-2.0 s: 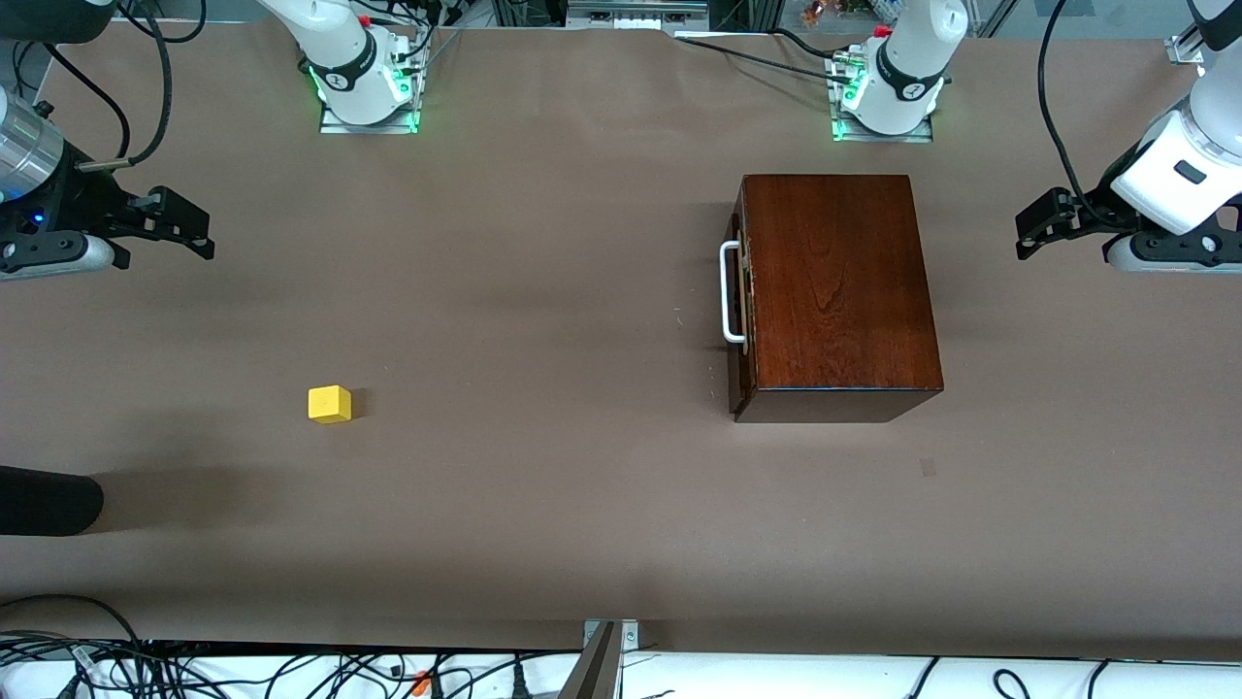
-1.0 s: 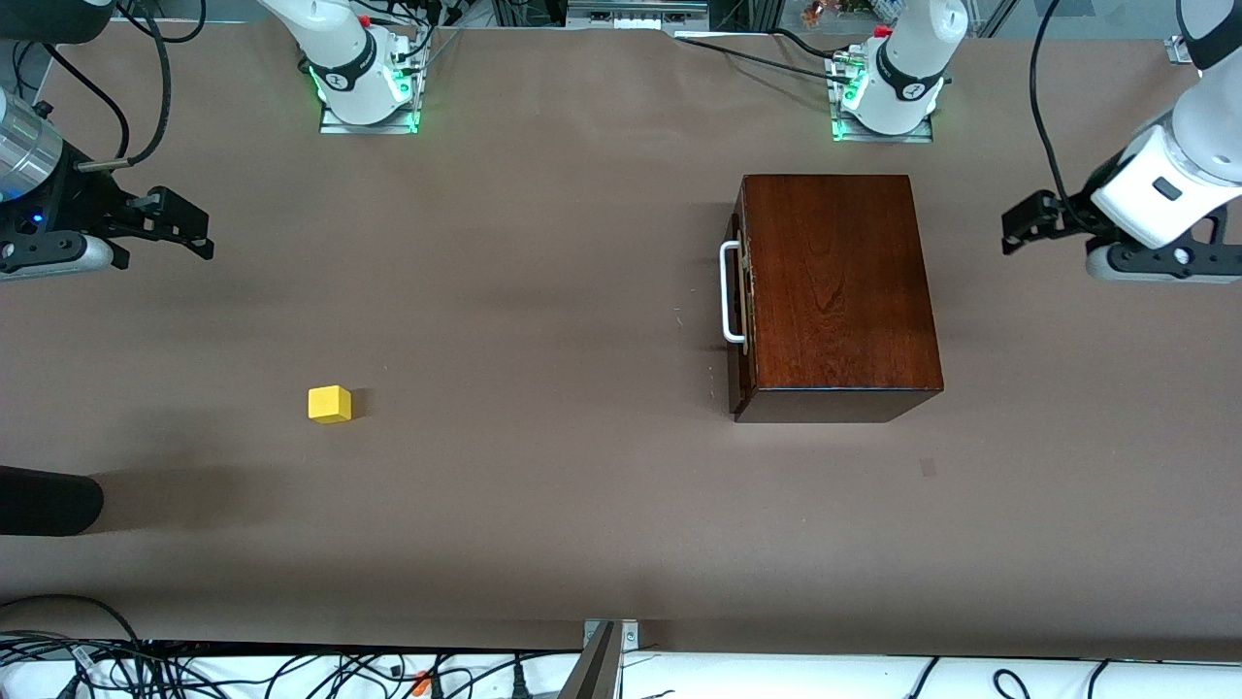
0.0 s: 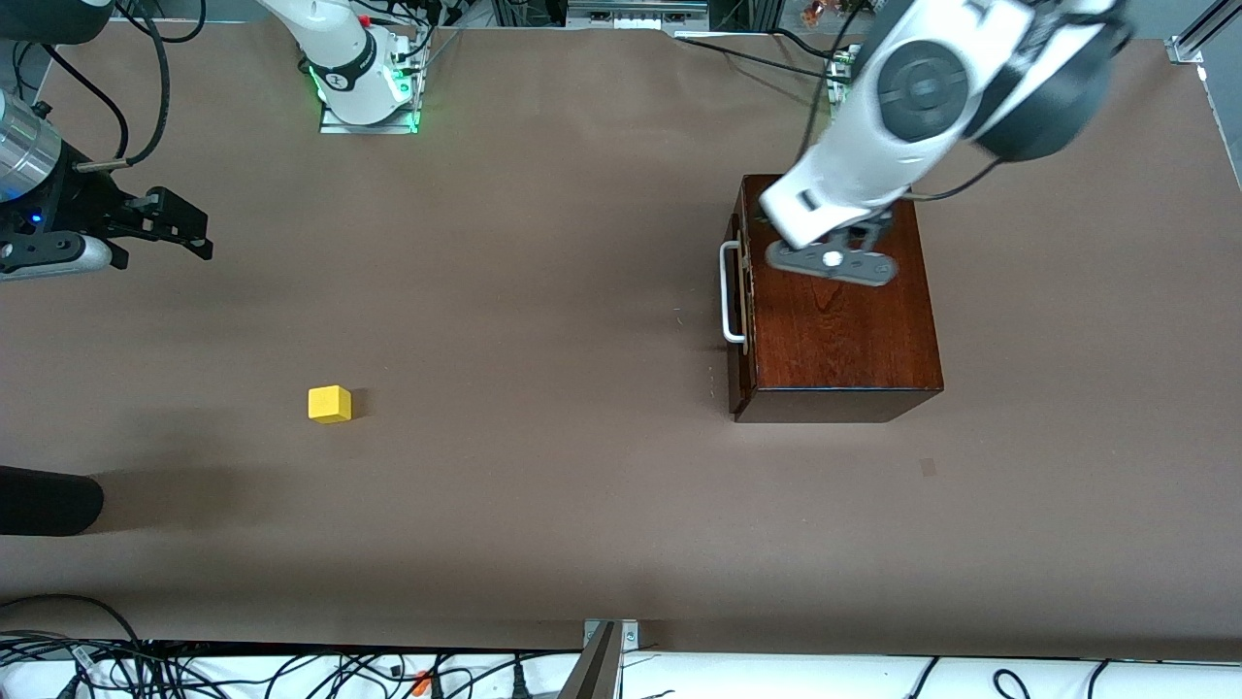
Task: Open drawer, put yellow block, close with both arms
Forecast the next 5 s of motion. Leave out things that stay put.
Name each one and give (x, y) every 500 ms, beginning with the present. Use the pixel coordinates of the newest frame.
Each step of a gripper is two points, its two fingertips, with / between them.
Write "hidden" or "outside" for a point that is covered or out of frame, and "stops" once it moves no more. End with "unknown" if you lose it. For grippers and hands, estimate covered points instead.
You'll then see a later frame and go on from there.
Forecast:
wooden drawer with white handle: (819, 293) (819, 293) (819, 293) (819, 293) (819, 293) (819, 293) (812, 293) (787, 293) (775, 293) (767, 293) (760, 293)
robot's left gripper: (770, 226)/(837, 238) (671, 235)/(729, 240) (668, 261)/(723, 262) (678, 271)/(732, 270) (681, 285)/(733, 282) (678, 290)/(729, 286) (666, 295)/(718, 289) (639, 293)/(691, 287) (623, 293)/(675, 287) (618, 293)/(671, 287) (610, 288)/(663, 283)
robot's right gripper: (129, 261)/(206, 253) (129, 261)/(206, 253) (126, 261)/(204, 254) (117, 263)/(194, 256) (129, 287)/(204, 281) (192, 350)/(257, 344) (254, 389)/(310, 384) (283, 392)/(335, 389) (298, 397)/(347, 394) (304, 401)/(348, 398) (312, 405)/(341, 403)

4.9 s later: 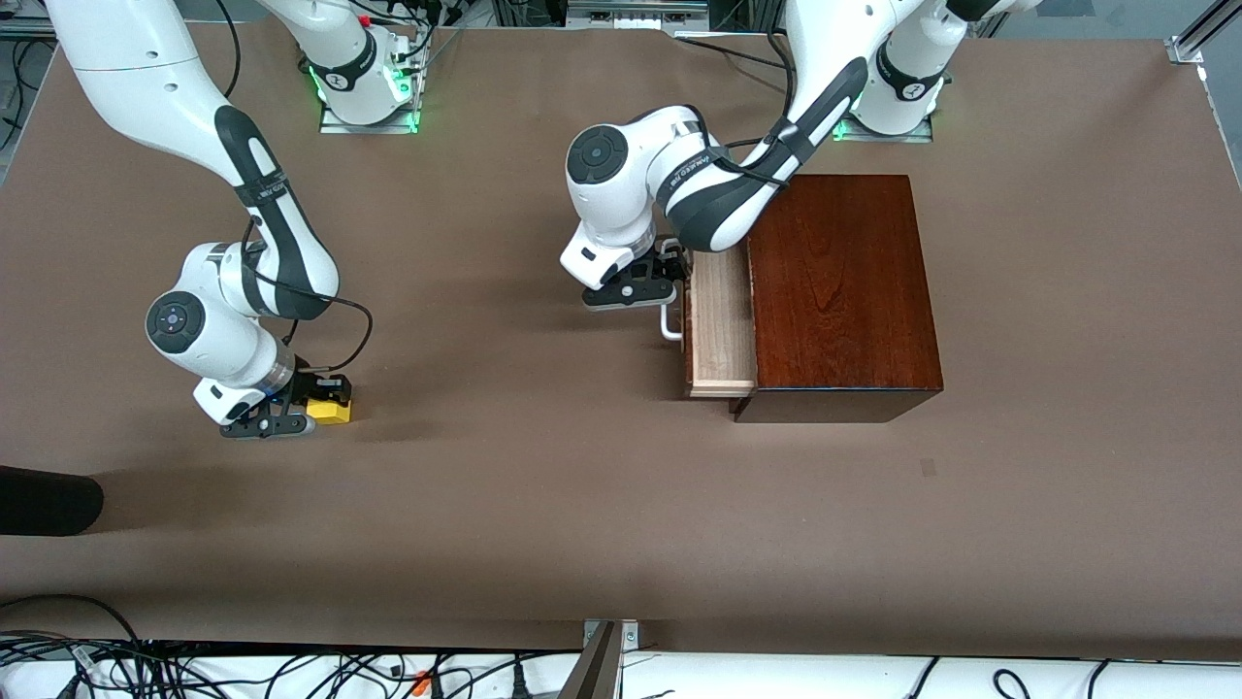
yellow block: (330, 404) (387, 380) (445, 356) (502, 332) (618, 266) (699, 231) (717, 244) (718, 258) (712, 267) stops
robot's left gripper: (612, 290)/(666, 285) (625, 276)/(682, 270) (743, 289)/(813, 289) (910, 294)/(986, 304) (992, 259)/(1070, 265) (1029, 259)/(1106, 264) stops
robot's right gripper: (312, 404)/(342, 402) (316, 415)/(346, 411) (369, 387)/(401, 374) (477, 334)/(506, 311) (609, 268)/(626, 241) (688, 245)/(700, 217) (709, 258)/(714, 231) (714, 272)/(715, 245) (706, 281)/(707, 255) (703, 288)/(703, 258) (702, 289)/(704, 244)

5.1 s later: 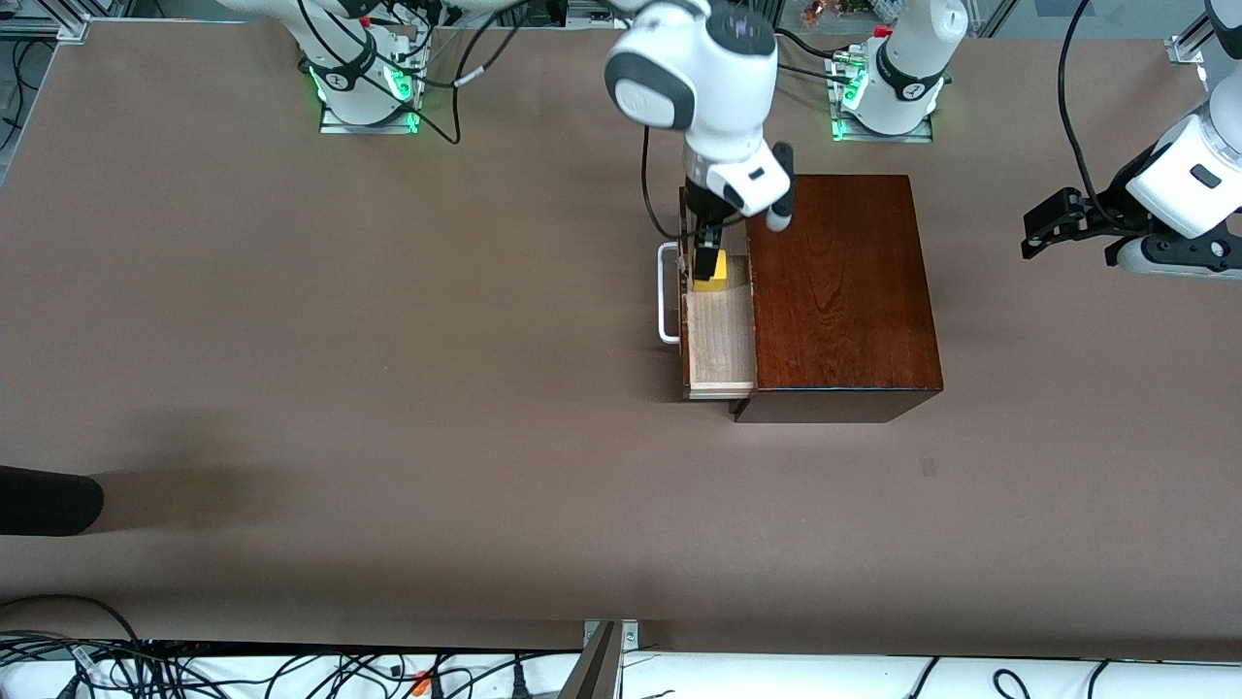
yellow block: (710, 270) (710, 270) (710, 270) (710, 270) (710, 270) (712, 270) (724, 270) (745, 270) hidden hidden hidden
wooden drawer with white handle: (757, 293) (757, 293) (757, 293) (757, 293) (757, 293) (758, 293) (771, 293) (797, 293) (807, 293) (817, 293) (819, 293)
robot's left gripper: (1027, 251)/(1105, 257) (1019, 248)/(1097, 255) (910, 203)/(981, 231) (733, 187)/(776, 238) (619, 233)/(631, 290) (630, 257)/(628, 309) (665, 256)/(662, 308) (701, 262)/(701, 316) (710, 267)/(710, 321) stops
robot's right gripper: (702, 278)/(706, 231) (614, 256)/(640, 202) (315, 322)/(388, 268) (143, 252)/(232, 222) (150, 234)/(230, 224) (152, 263)/(227, 257) stops

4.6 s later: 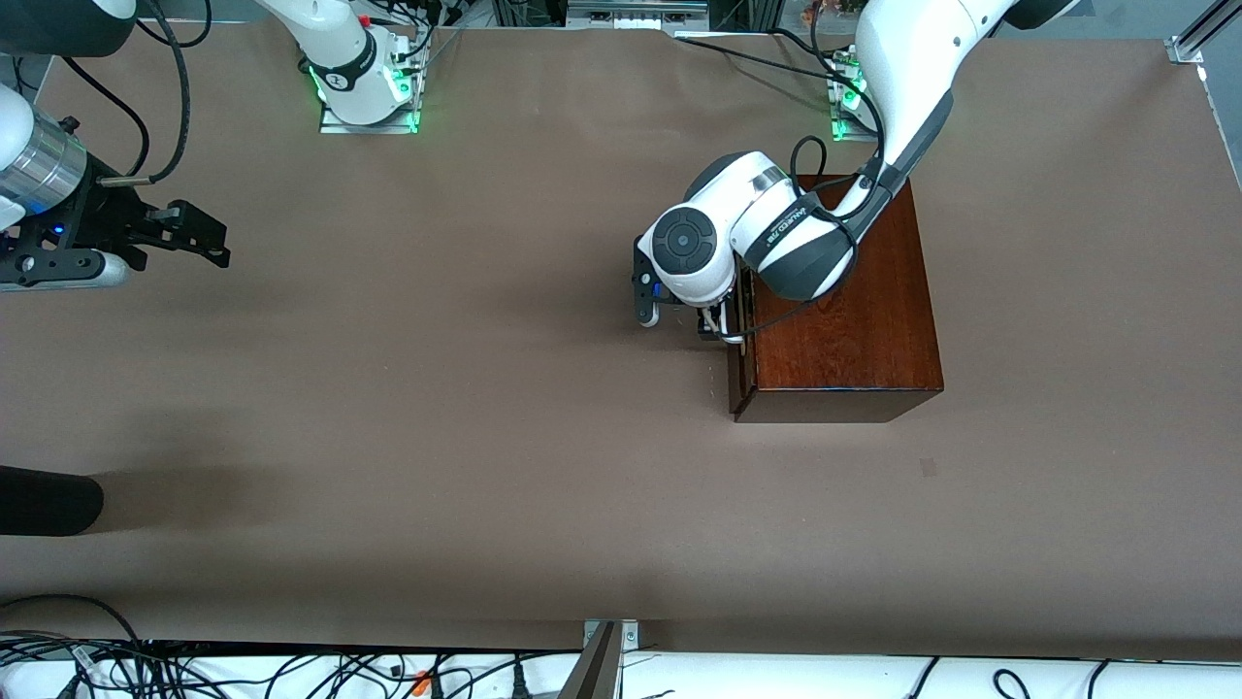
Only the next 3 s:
robot's left gripper: (713, 269)/(714, 323) (700, 268)/(714, 323) (766, 242)/(812, 292) (947, 266)/(1021, 298) (1034, 266)/(1112, 267) stops

